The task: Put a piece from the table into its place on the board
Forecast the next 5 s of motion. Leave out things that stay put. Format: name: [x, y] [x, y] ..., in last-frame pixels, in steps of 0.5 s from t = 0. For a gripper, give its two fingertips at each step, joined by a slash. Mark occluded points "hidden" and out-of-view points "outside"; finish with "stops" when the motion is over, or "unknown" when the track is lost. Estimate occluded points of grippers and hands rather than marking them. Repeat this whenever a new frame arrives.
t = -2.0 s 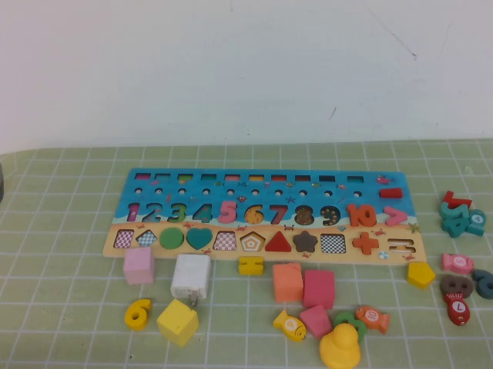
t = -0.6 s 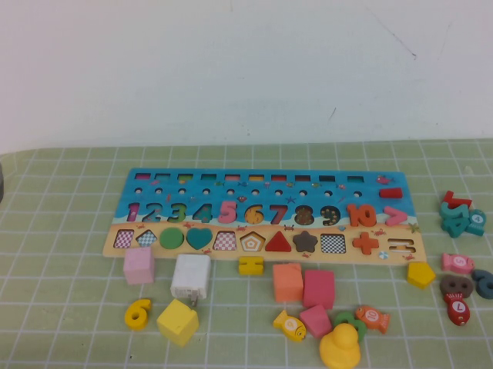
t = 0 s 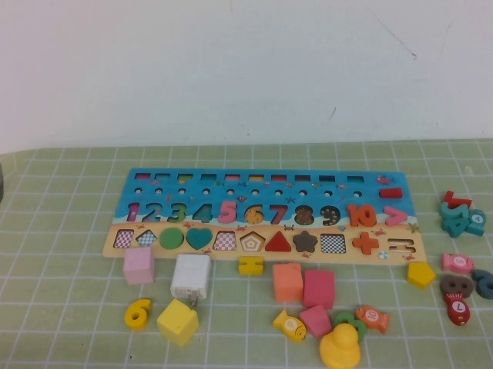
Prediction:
yellow number 6 piece: [138, 314] [138, 314] [138, 314] [138, 314] [138, 314] hidden hidden hidden hidden hidden [178, 197]
robot's left gripper: outside outside outside [40, 278]/[40, 278] [105, 288]/[105, 288] [128, 291]/[136, 298] [112, 300]/[138, 316] [123, 313]/[147, 328] [128, 312]/[150, 327] [127, 269]/[144, 279] [174, 194]/[192, 202]

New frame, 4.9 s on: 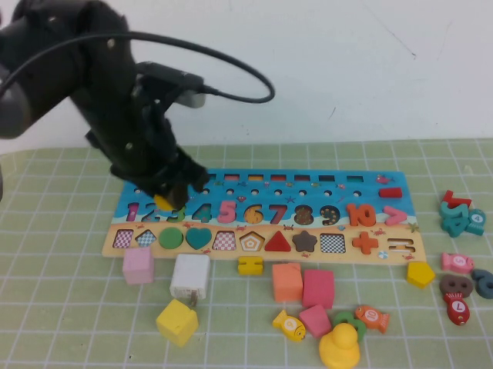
yellow number 6 piece: [166, 199] [227, 189] [251, 200] [253, 212] stops
robot's left gripper: [160, 196]/[179, 205] [234, 188]/[251, 196] [244, 196]/[261, 204] [246, 211]/[262, 219] [248, 212]/[264, 219] [249, 211]/[264, 219] [244, 209]/[264, 219] [242, 199]/[266, 211] [241, 114]/[241, 115] [209, 151]/[209, 151] [100, 237]/[101, 237]

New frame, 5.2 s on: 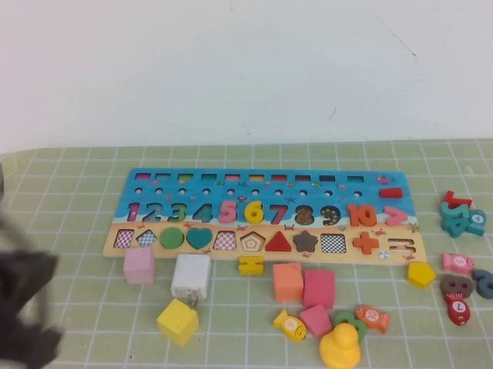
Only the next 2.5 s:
robot's left gripper: [52, 261]/[52, 261] outside outside outside outside outside

